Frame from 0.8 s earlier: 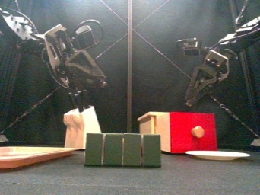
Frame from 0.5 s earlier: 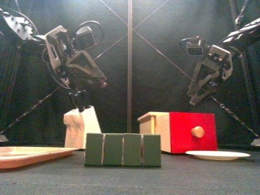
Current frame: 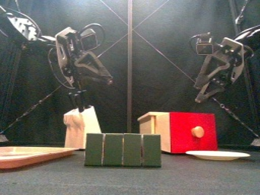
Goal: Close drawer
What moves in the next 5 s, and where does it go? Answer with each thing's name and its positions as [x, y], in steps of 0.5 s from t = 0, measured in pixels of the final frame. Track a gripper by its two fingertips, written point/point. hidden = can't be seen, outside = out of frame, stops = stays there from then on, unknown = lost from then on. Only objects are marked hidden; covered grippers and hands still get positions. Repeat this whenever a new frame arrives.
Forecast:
red-fronted wooden drawer: [186, 133] [186, 133] [186, 133] [186, 133] [186, 133] [186, 133] [184, 132] [181, 132] [179, 132] [176, 133] [175, 133]
left gripper: [112, 78]/[110, 83] [132, 84]/[131, 88] [146, 93]/[144, 96] [148, 107]/[145, 109] [146, 114]/[144, 116] [146, 114]/[143, 116] [146, 114]/[143, 116] [146, 114]/[143, 116] [146, 114]/[143, 116] [146, 114]/[143, 116] [149, 107]/[146, 108]
right gripper: [196, 87]/[197, 101] [201, 96]/[203, 103] [206, 104]/[208, 106] [208, 111]/[211, 111] [207, 115]/[211, 116] [204, 117]/[207, 118] [195, 118]/[198, 119] [188, 118]/[191, 119] [183, 119]/[186, 120] [179, 120]/[182, 121] [178, 112]/[180, 113]

